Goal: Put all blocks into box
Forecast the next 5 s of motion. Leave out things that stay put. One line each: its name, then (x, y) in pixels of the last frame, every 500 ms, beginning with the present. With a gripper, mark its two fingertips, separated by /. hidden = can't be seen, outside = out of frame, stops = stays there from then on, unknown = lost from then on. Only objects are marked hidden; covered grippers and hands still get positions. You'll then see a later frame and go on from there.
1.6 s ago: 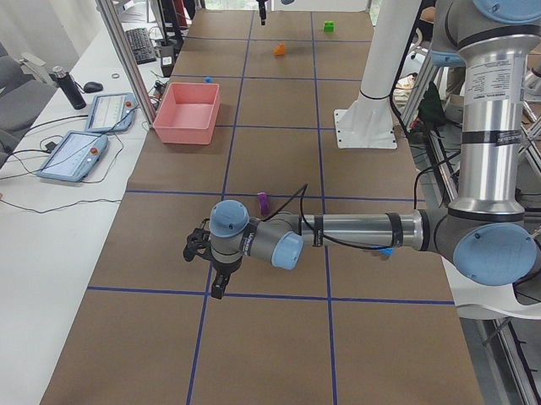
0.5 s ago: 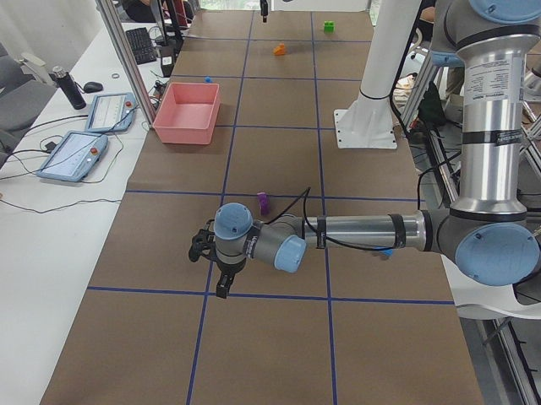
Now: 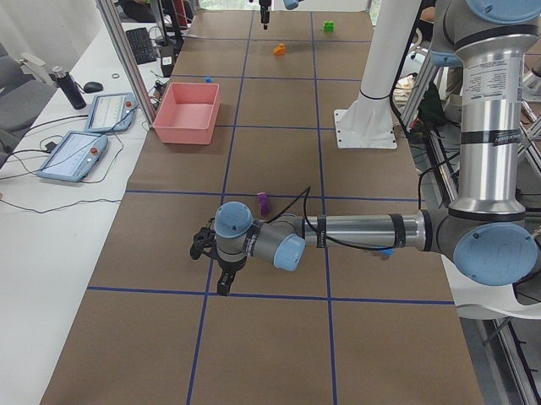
orange block: (279, 50) (279, 50) (279, 50) (279, 50) (279, 50) (271, 49) (248, 48) (217, 52) (212, 69) (210, 86) (207, 104)
robot's left gripper: (226, 290)/(237, 264) (226, 289)/(237, 263) (226, 289)/(238, 263) (226, 288)/(238, 263) (227, 290)/(238, 264) (230, 292)/(241, 266) (236, 278)/(248, 253) (234, 248)/(249, 226) (240, 223)/(256, 204) (258, 205)/(275, 188) (264, 199)/(283, 186)
robot's right gripper: (266, 29)/(264, 23) (268, 36)/(266, 30) (276, 45)/(274, 39) (281, 51)/(278, 44) (282, 53)/(280, 48) (280, 51)/(279, 49) (254, 50)/(254, 48) (217, 56)/(219, 53) (198, 71)/(201, 68) (200, 89)/(203, 86) (203, 96)/(207, 91)

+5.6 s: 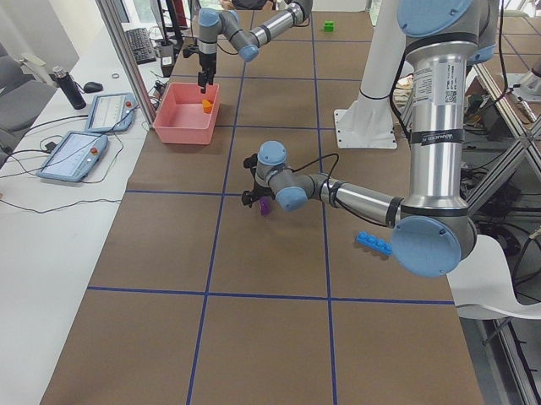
purple block: (263, 203) (263, 203) (263, 202) (259, 185) (255, 169) (250, 153) (231, 133) (212, 114) (199, 108) (195, 122) (194, 125)
robot's left gripper: (250, 205)/(271, 198) (253, 202)/(274, 196) (252, 202)/(272, 196) (254, 207)/(271, 201) (260, 195)/(267, 192) (249, 154)/(255, 150) (234, 117)/(236, 111) (214, 102)/(216, 97) (199, 109)/(201, 104) (193, 113)/(195, 107) (189, 109)/(193, 97)
robot's right gripper: (204, 93)/(211, 85) (209, 83)/(216, 77) (215, 70)/(222, 65) (216, 69)/(224, 64) (217, 68)/(224, 64) (216, 67)/(224, 61) (209, 72)/(217, 64) (203, 77)/(211, 69) (204, 83)/(211, 75) (204, 86)/(211, 78) (206, 85)/(210, 80)

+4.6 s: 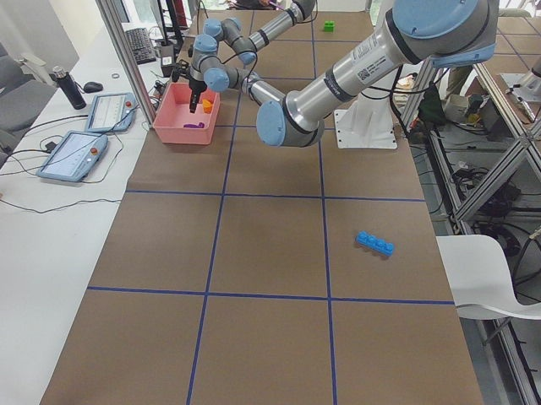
small blue block: hidden hidden hidden hidden (199, 93) (201, 113) (202, 121) stops
robot's left gripper: (192, 112)/(194, 106) (187, 105)/(191, 92) (191, 122)/(197, 107) (206, 155)/(213, 139) (234, 186)/(240, 168) (272, 219)/(279, 200) (297, 230)/(305, 211) (321, 231)/(328, 212) (348, 238)/(356, 221) (367, 242)/(376, 225) (369, 247)/(377, 230)
robot's right gripper: (205, 86)/(211, 78) (206, 84)/(209, 80) (195, 69)/(198, 66) (190, 74)/(194, 71) (197, 93)/(201, 90) (194, 92)/(204, 85) (199, 64)/(208, 57) (236, 46)/(240, 37) (251, 41)/(253, 33) stops

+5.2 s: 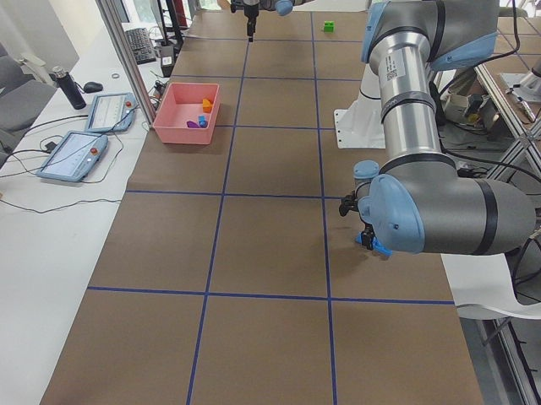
long blue block: (374, 244) (374, 241) (365, 223) (332, 190) (283, 151) (242, 116) (215, 106) (190, 102) (185, 110) (181, 120) (178, 127)
robot's left gripper: (369, 249)/(377, 233) (372, 246)/(375, 240) (369, 229)/(371, 222) (331, 197)/(333, 190) (281, 155)/(283, 149) (240, 121)/(241, 115) (207, 102)/(208, 96) (189, 105)/(190, 100) (182, 110)/(184, 99) (181, 108)/(184, 94) (181, 107)/(184, 93)
robot's right gripper: (252, 41)/(254, 33) (253, 41)/(255, 33) (259, 39)/(260, 30) (268, 31)/(267, 22) (283, 25)/(282, 16) (296, 24)/(295, 15) (308, 23)/(307, 14) (316, 23)/(316, 15) (317, 26)/(318, 18) (320, 27)/(321, 20) (325, 28)/(326, 21)

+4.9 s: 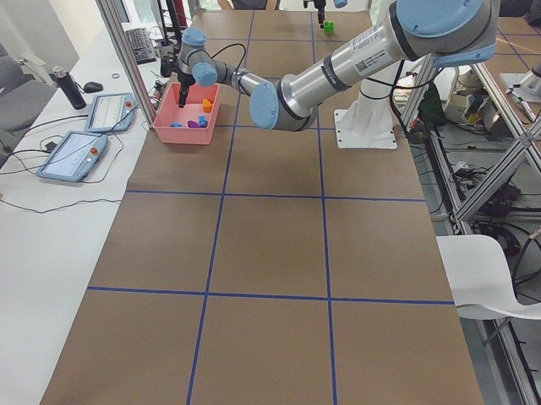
green block: (328, 26) (328, 26) (325, 26) (297, 29) (268, 31) (240, 36) (221, 62) (203, 89) (201, 109) (205, 121) (205, 121)
robot's left gripper: (181, 107)/(184, 93) (181, 107)/(185, 92) (182, 106)/(185, 92) (180, 102)/(184, 88) (178, 101)/(185, 89) (160, 135)/(173, 120) (144, 180)/(162, 163) (142, 211)/(162, 192) (144, 220)/(165, 200) (141, 231)/(162, 210) (147, 249)/(168, 224)
robot's right gripper: (324, 28)/(325, 20) (327, 28)/(328, 22) (328, 29)/(329, 26) (319, 30)/(319, 28) (278, 30)/(278, 28) (238, 36)/(240, 34) (212, 67)/(216, 65) (193, 93)/(197, 90) (190, 97)/(197, 93) (202, 60)/(212, 57) (237, 21)/(241, 19)

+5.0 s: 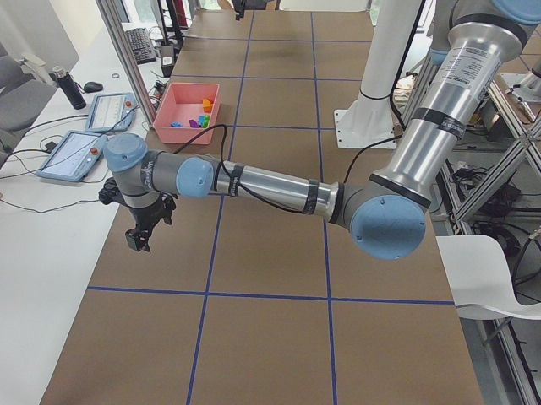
robot's left gripper: (148, 250)/(168, 226) (167, 275)/(185, 247) (217, 290)/(229, 260) (240, 289)/(248, 258) (242, 290)/(247, 260) (243, 290)/(247, 260) (248, 294)/(252, 263) stops
robot's right gripper: (240, 20)/(244, 17) (264, 14)/(265, 10) (271, 14)/(271, 9) (272, 14)/(273, 8) (273, 14)/(272, 8) (274, 7)/outside stops

